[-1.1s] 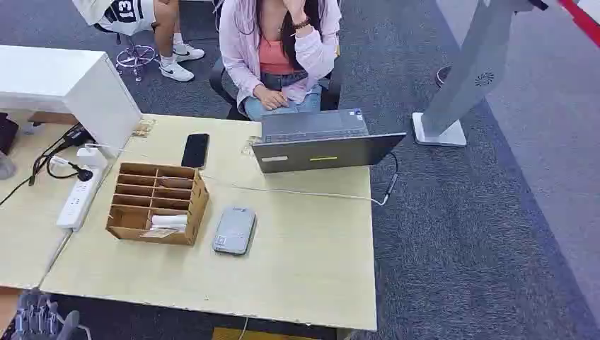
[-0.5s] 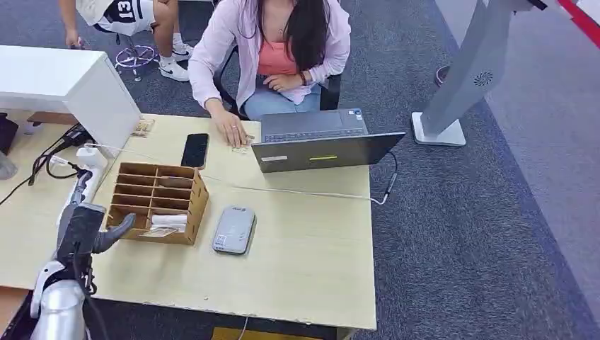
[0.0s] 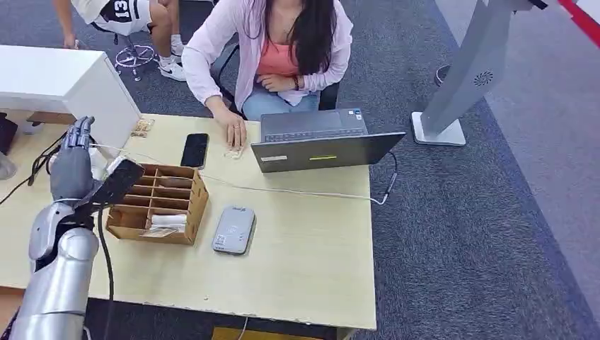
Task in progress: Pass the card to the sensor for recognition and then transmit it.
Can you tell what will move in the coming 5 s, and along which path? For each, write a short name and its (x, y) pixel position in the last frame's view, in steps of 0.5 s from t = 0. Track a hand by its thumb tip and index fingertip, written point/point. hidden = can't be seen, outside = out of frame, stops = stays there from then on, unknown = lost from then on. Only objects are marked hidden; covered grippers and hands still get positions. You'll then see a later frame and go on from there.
pale patterned card: (234, 147) (164, 120) (112, 110) (134, 119) (197, 157) (225, 194) (223, 209) (212, 191) (176, 129) (156, 107) (217, 160)
grey robot hand: (109, 165)/(91, 118) (120, 135)/(93, 71) (111, 118)/(100, 73) (128, 123)/(127, 110) (191, 162)/(191, 149) (219, 199)/(223, 184) (219, 212)/(226, 198) (209, 194)/(213, 181) (172, 133)/(173, 120) (150, 112)/(148, 97) (162, 147)/(161, 88)
human hand on the left: (244, 139)/(238, 149) (172, 105)/(166, 108) (128, 102)/(118, 96) (159, 117)/(148, 107) (238, 152)/(230, 155) (237, 151)/(229, 155) (237, 152)/(229, 155) (237, 152)/(230, 155) (215, 142)/(203, 147) (156, 103)/(159, 115) (218, 143)/(210, 147)
bystander's hand: (76, 44)/(70, 50) (83, 44)/(78, 50) (83, 44)/(78, 50) (93, 44)/(87, 49) (108, 42)/(102, 48) outside outside outside outside outside outside

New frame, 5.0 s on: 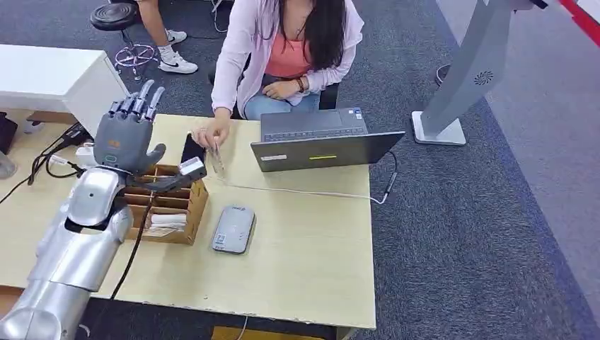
tan card: (157, 233) (157, 233) (157, 233) (157, 233) (157, 233) (157, 232) (153, 228) (138, 190) (107, 125) (97, 96) (101, 99)
grey robot hand: (162, 147)/(161, 88) (166, 225)/(169, 172) (153, 248)/(160, 193) (152, 249)/(158, 195) (156, 250)/(162, 200) (155, 241)/(158, 207) (150, 232)/(153, 213) (132, 193)/(132, 179) (99, 127)/(100, 113) (89, 98)/(90, 82) (95, 101)/(97, 85)
human hand on the left: (218, 143)/(210, 147) (233, 152)/(217, 162) (229, 153)/(221, 166) (232, 155)/(221, 164) (232, 155)/(222, 164) (232, 155)/(221, 164) (231, 156)/(222, 164) (231, 156)/(223, 163) (184, 121)/(181, 141) (129, 97)/(127, 115) (107, 96)/(103, 104)

